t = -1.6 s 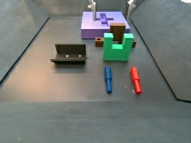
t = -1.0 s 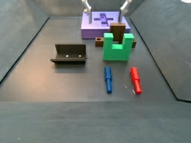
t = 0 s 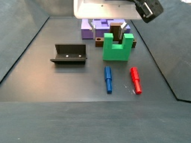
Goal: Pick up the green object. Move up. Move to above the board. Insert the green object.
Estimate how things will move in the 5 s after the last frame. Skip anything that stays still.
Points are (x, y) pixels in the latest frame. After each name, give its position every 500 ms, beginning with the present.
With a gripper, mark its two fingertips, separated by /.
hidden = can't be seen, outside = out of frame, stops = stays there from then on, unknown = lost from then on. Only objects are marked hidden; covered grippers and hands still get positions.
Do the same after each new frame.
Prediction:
green U-shaped block: (118, 48) (118, 48) (117, 48) (117, 49) (117, 50) (117, 51) (117, 43) (124, 13) (124, 2) hidden hidden
gripper: (94, 37)/(118, 37) (95, 42)/(118, 42) (95, 41)/(117, 42) (101, 41)/(111, 42) (101, 43)/(111, 44) (101, 44)/(111, 44) (100, 37)/(111, 37) (103, 2)/(117, 3) outside outside outside

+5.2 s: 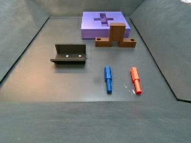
green U-shaped block: hidden (111, 0) (106, 1) (101, 1) (97, 2) (99, 7) (102, 9) (105, 10) (106, 10) (105, 11) (105, 13)
gripper: outside outside outside outside outside outside (89, 3)/(97, 3) (94, 3)/(101, 3) (94, 2)/(102, 3) (94, 4)/(101, 4) (94, 5)/(101, 5)

